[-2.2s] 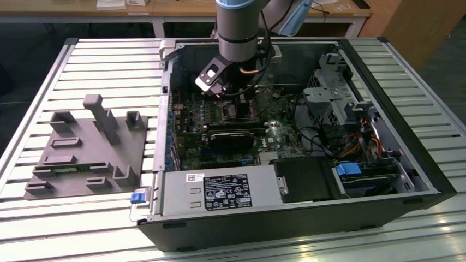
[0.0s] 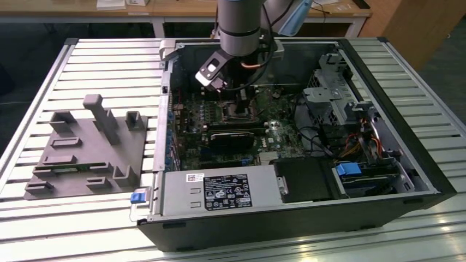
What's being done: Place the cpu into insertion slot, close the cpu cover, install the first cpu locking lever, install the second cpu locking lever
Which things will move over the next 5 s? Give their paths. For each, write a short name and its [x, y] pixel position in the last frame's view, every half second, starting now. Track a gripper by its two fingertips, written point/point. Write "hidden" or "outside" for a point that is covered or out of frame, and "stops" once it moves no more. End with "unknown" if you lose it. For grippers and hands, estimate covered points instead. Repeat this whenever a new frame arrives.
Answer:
gripper: [239, 122]/[237, 112] [239, 119]/[238, 114] [239, 117]/[239, 116] [239, 116]/[239, 116] [239, 116]/[239, 116] [239, 116]/[239, 115] [239, 115]/[239, 115] [239, 114]/[239, 113] [240, 111]/[239, 111] [240, 108]/[240, 107] [240, 103]/[240, 102]

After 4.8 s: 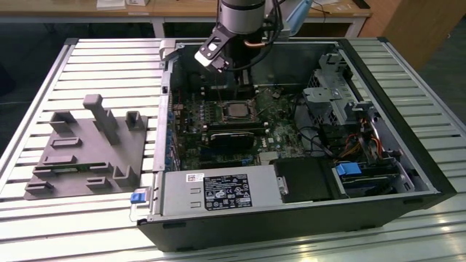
gripper: [240, 105]/[240, 104] [241, 102]/[240, 101] [241, 103]/[241, 103] [242, 105]/[242, 104] [242, 103]/[242, 102] [243, 101]/[243, 101] [248, 101]/[248, 101] [252, 101]/[252, 100] [254, 99]/[254, 99] [257, 99]/[257, 99] [261, 100]/[260, 99]

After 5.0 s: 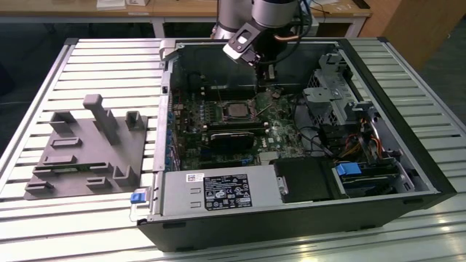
gripper: [261, 100]/[260, 99] [263, 100]/[263, 100] [265, 101]/[265, 100] [268, 101]/[268, 100] [270, 101]/[270, 100] [272, 101]/[272, 100] [274, 100]/[274, 100] [276, 100]/[275, 100] [277, 101]/[277, 100] stops

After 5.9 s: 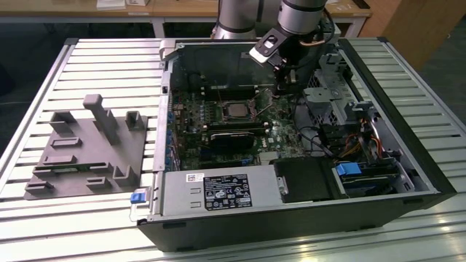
metal CPU locking lever: [263, 111] [263, 111] [263, 110] [261, 108] [259, 107] [258, 106] [256, 106] [254, 105] stops
gripper: [279, 103]/[279, 102] [279, 103]/[279, 103] [277, 103]/[277, 103] [273, 104]/[273, 103] [270, 104]/[269, 103] [266, 104]/[266, 104] [263, 105]/[263, 104] [259, 105]/[259, 104] [257, 105]/[257, 105] [255, 107]/[255, 107] [254, 108]/[254, 108]

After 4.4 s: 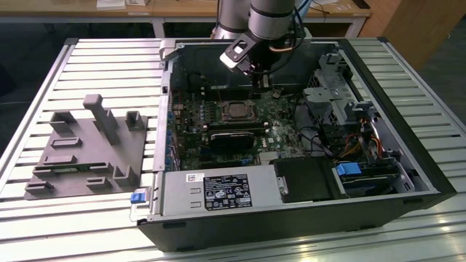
gripper: [256, 107]/[255, 106] [254, 108]/[254, 108] [252, 109]/[252, 108] [248, 109]/[248, 109] [244, 109]/[244, 109] [241, 109]/[241, 109] [240, 109]/[240, 109] [240, 110]/[240, 109] [240, 110]/[240, 109] [240, 109]/[240, 108] [240, 105]/[240, 105]

